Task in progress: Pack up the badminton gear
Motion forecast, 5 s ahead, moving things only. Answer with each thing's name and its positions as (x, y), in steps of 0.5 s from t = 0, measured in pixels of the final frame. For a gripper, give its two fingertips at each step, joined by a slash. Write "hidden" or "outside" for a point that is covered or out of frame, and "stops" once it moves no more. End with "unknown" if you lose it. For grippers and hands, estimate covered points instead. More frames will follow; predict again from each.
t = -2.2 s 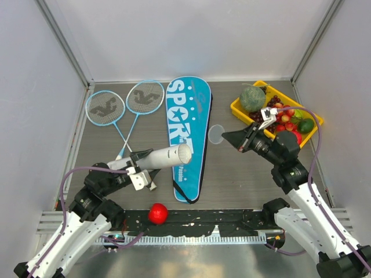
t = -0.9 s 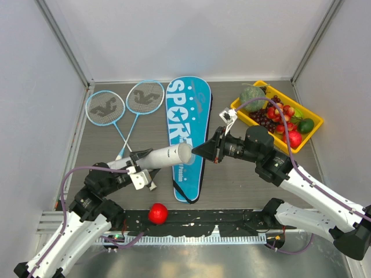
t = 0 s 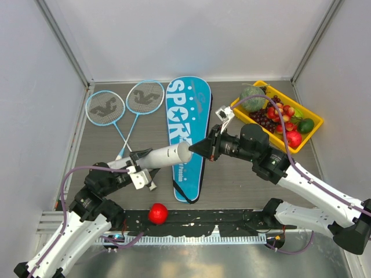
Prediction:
white shuttlecock tube: (151, 159) (151, 159) (150, 159) (150, 160) (152, 162) (150, 158) (142, 143) (147, 135) (154, 138) (185, 123) (213, 119)
clear round tube lid: (185, 152) (184, 152) (183, 152) (180, 155) (176, 162) (166, 158) (147, 133) (127, 104) (130, 93) (170, 74) (200, 74)
robot's left gripper: (154, 151)/(161, 166) (154, 151)/(161, 166) (154, 151)/(161, 167) (154, 152)/(160, 168) (155, 154)/(161, 169) (155, 154)/(160, 170) (145, 142)/(155, 158) (141, 124)/(152, 130) (151, 126)/(160, 130) (150, 127)/(164, 133) (141, 137)/(159, 146)
robot's right gripper: (190, 148)/(190, 148) (188, 149)/(192, 146) (186, 151)/(194, 145) (178, 154)/(184, 148) (177, 162)/(179, 159) (175, 164)/(178, 160) (189, 157)/(194, 140) (179, 149)/(187, 131) (160, 163)/(166, 149) (173, 147)/(179, 141) (219, 129)/(229, 126)

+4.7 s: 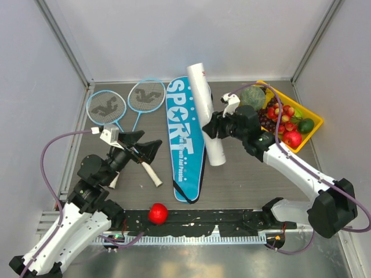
white shuttlecock tube: (206, 114) (219, 123) (232, 132) (238, 136) stops
clear round tube lid: (195, 66) (205, 80) (215, 95) (220, 102) stops
blue badminton racket: (134, 127) (134, 127) (134, 127) (134, 127) (134, 127) (134, 127) (135, 126) (139, 124) (146, 124) (153, 125) (154, 123)
robot's left gripper: (145, 131)/(162, 139) (138, 140)/(157, 149) (131, 141)/(151, 150) (123, 138)/(145, 144) (113, 145)/(132, 149) (116, 159)/(130, 161) (122, 162)/(128, 163) (124, 151)/(129, 152) (132, 151)/(136, 151) (138, 154)/(142, 153) (139, 154)/(143, 154)
robot's right gripper: (203, 129)/(212, 126) (227, 136)/(237, 132) (234, 144)/(249, 139) (232, 131)/(249, 129) (221, 139)/(235, 136) (221, 138)/(233, 133) (221, 139)/(234, 134) (216, 142)/(227, 139) (207, 136)/(217, 139) (172, 128)/(182, 135) (148, 140)/(157, 146)

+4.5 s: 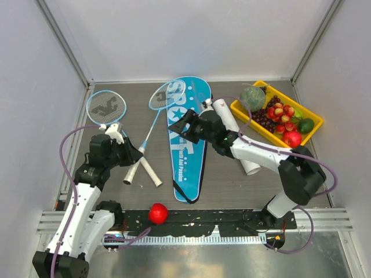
blue badminton racket: (154, 126) (154, 123) (154, 120) (164, 118) (203, 101) (244, 96) (271, 100) (283, 100) (269, 108) (236, 133) (223, 151)
robot's left gripper: (138, 154)/(142, 154) (139, 154)/(143, 154) (142, 156)/(146, 155) (135, 148)/(150, 149) (138, 146)/(153, 149) (177, 158)/(188, 162) (199, 162)/(209, 167) (199, 167)/(204, 169) (197, 170)/(197, 170) (195, 167)/(195, 167) (191, 161)/(191, 161)
robot's right gripper: (170, 128)/(180, 135) (147, 140)/(157, 147) (142, 146)/(146, 149) (154, 150)/(156, 151) (187, 139)/(189, 139) (224, 157)/(226, 156) (241, 162)/(244, 161) (247, 161)/(249, 161) (239, 164)/(242, 164) (224, 179)/(227, 179) (218, 189)/(220, 189)

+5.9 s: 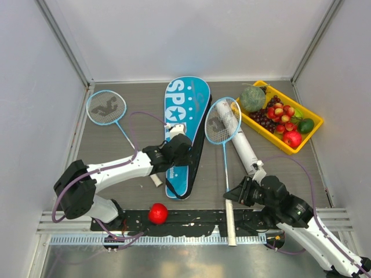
blue badminton racket: (225, 162) (219, 163) (214, 161) (209, 162) (207, 163) (205, 163) (201, 158) (196, 147) hidden hidden hidden
blue SPORT racket bag: (186, 134) (186, 133) (185, 133) (184, 136) (184, 137) (183, 139) (183, 141) (183, 141) (186, 140) (189, 139) (190, 139)
robot's left gripper: (189, 158)/(189, 158) (191, 155)/(191, 155) (190, 159)/(190, 159) (193, 160)/(193, 160) (194, 164)/(194, 164) (192, 169)/(192, 169) (195, 171)/(195, 172) (196, 172)/(196, 172) (200, 171)/(200, 171) (200, 170)/(200, 170) (197, 168)/(197, 168)
robot's right gripper: (224, 196)/(227, 197) (219, 195)/(221, 196) (213, 191)/(214, 192) (209, 191)/(210, 193) (206, 194)/(207, 195) (206, 196)/(208, 197) (204, 189)/(206, 190) (200, 177)/(202, 178) (198, 166)/(200, 167) (196, 160)/(199, 161) (190, 159)/(193, 160)

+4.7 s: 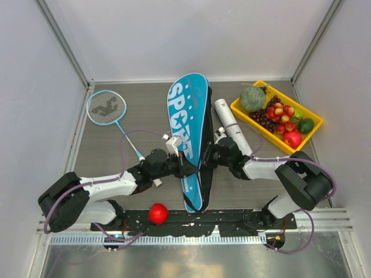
blue badminton racket: (122, 133) (122, 133) (122, 133) (122, 133) (122, 133) (123, 132) (128, 128) (140, 122) (151, 121) (162, 119) (187, 112)
robot's left gripper: (199, 169)/(199, 169) (195, 167)/(195, 167) (187, 166)/(194, 166) (147, 149)/(159, 144) (142, 165)/(151, 159) (145, 168)/(148, 166) (144, 162)/(147, 160) (149, 165)/(153, 163) (154, 167)/(158, 166) (160, 168)/(163, 167) (153, 158)/(165, 159)
robot's right gripper: (193, 160)/(196, 161) (191, 159)/(200, 162) (197, 155)/(209, 156) (207, 157)/(217, 157) (213, 158)/(224, 156) (214, 159)/(225, 157) (202, 153)/(214, 154) (170, 143)/(181, 146) (154, 145)/(163, 147) (153, 153)/(156, 153) (171, 143)/(173, 144)

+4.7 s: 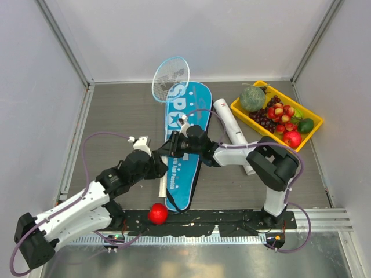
blue badminton racket: (168, 119) (205, 107) (237, 117) (245, 121) (251, 123) (249, 127) (234, 141) (228, 159) (221, 159) (213, 158) (208, 156)
blue SPORT racket bag: (187, 141) (187, 141) (187, 141) (187, 141) (187, 141) (187, 141) (186, 137) stops
robot's left gripper: (157, 167)/(167, 166) (155, 156)/(167, 158) (180, 167)/(192, 173) (190, 170)/(203, 176) (190, 169)/(199, 174) (192, 172)/(192, 172) (189, 159)/(189, 159) (185, 154)/(185, 154) (186, 153)/(186, 153) (187, 157)/(187, 157) (191, 158)/(191, 158)
robot's right gripper: (157, 152)/(160, 153) (188, 143)/(190, 143) (216, 162)/(218, 162) (227, 170)/(229, 170) (228, 171)/(230, 171) (227, 172)/(229, 172) (220, 181)/(222, 181) (220, 194)/(222, 195) (214, 197)/(215, 198) (208, 192)/(210, 194) (199, 178)/(200, 180)

